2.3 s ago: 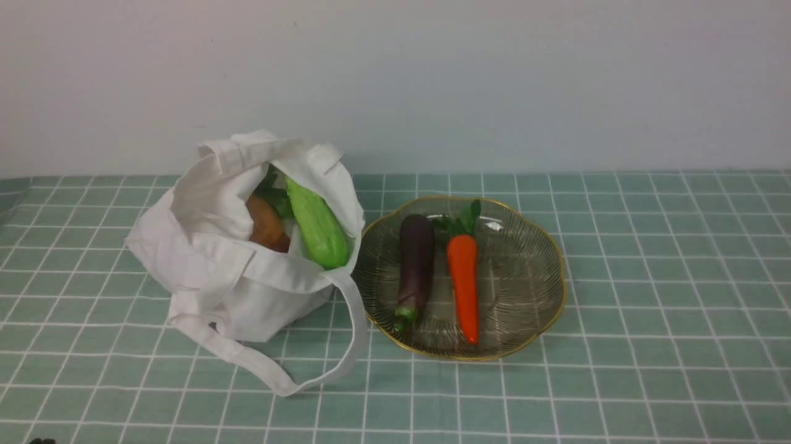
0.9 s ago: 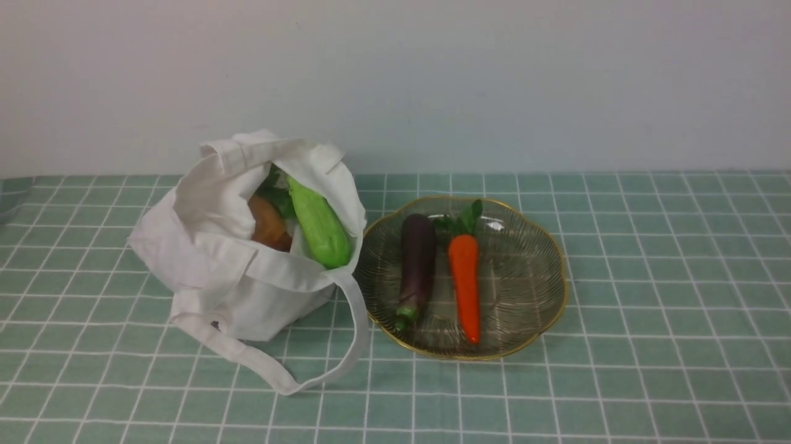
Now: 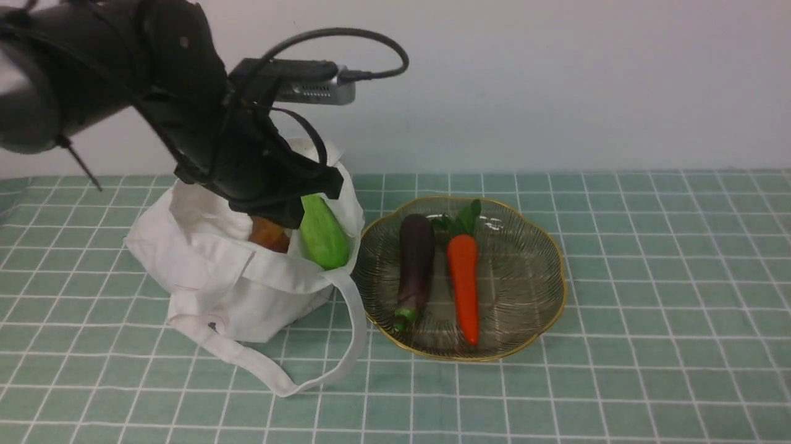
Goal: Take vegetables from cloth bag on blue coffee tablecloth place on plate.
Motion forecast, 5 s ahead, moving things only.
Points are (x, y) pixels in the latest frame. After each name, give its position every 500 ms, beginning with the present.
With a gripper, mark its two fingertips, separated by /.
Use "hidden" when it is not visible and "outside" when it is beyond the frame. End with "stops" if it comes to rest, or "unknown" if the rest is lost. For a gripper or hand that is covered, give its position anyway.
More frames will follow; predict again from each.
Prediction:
green cucumber: (318, 223) (319, 228) (318, 233) (284, 206) (261, 232) (243, 253) (248, 255) (257, 244) (245, 202) (256, 274) (268, 286)
white cloth bag: (246, 247) (246, 249) (246, 252) (232, 239) (220, 263) (210, 281) (212, 283) (216, 276) (224, 253) (239, 281) (243, 282)
robot's left gripper: (296, 220)/(296, 220) (286, 227)/(335, 226) (304, 238)/(340, 234) (268, 204)/(309, 203) (218, 234)/(261, 242) (222, 248)/(266, 257) (224, 243)/(282, 256) (239, 242)/(274, 250) (226, 181)/(264, 190) (237, 258)/(274, 265) (250, 274)/(286, 282)

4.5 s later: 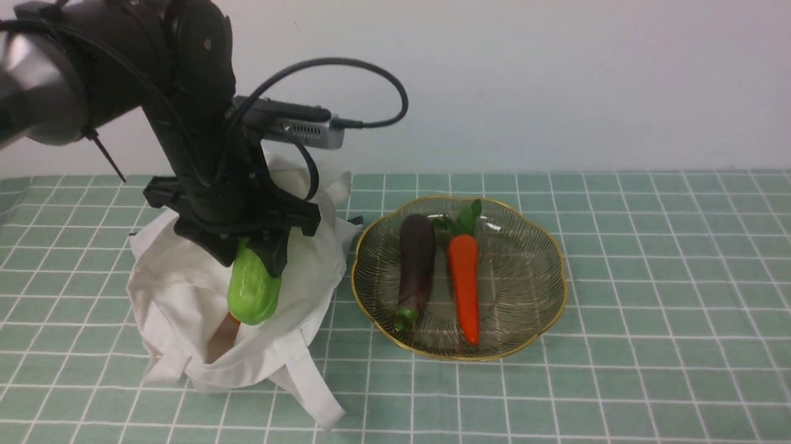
green cucumber: (256, 274) (268, 286) (246, 296) (356, 250) (519, 261) (497, 281) (504, 283) stops
robot's left gripper: (237, 258)/(274, 265) (250, 274)/(286, 282) (225, 286)/(264, 294) (327, 261)/(363, 266) (501, 264)/(535, 270) (484, 282)/(519, 291) (432, 209)/(445, 214) (228, 48)/(228, 48) (101, 262)/(101, 262) (87, 342)/(87, 342) (46, 402)/(46, 402)

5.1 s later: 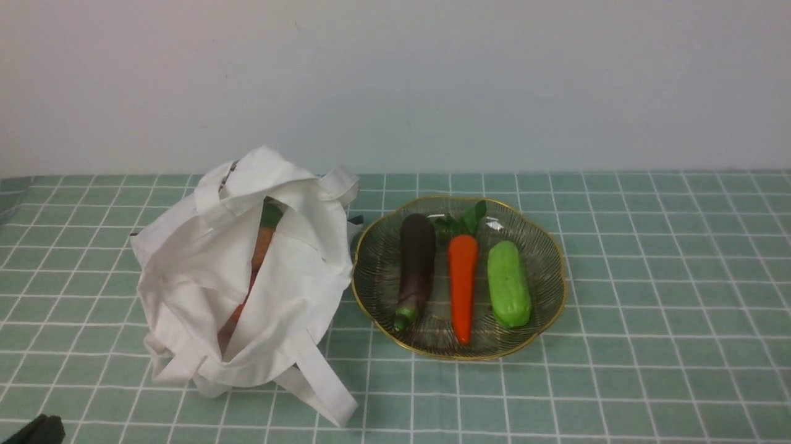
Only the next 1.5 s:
robot's left gripper: (53, 426)/(53, 426) outside stops

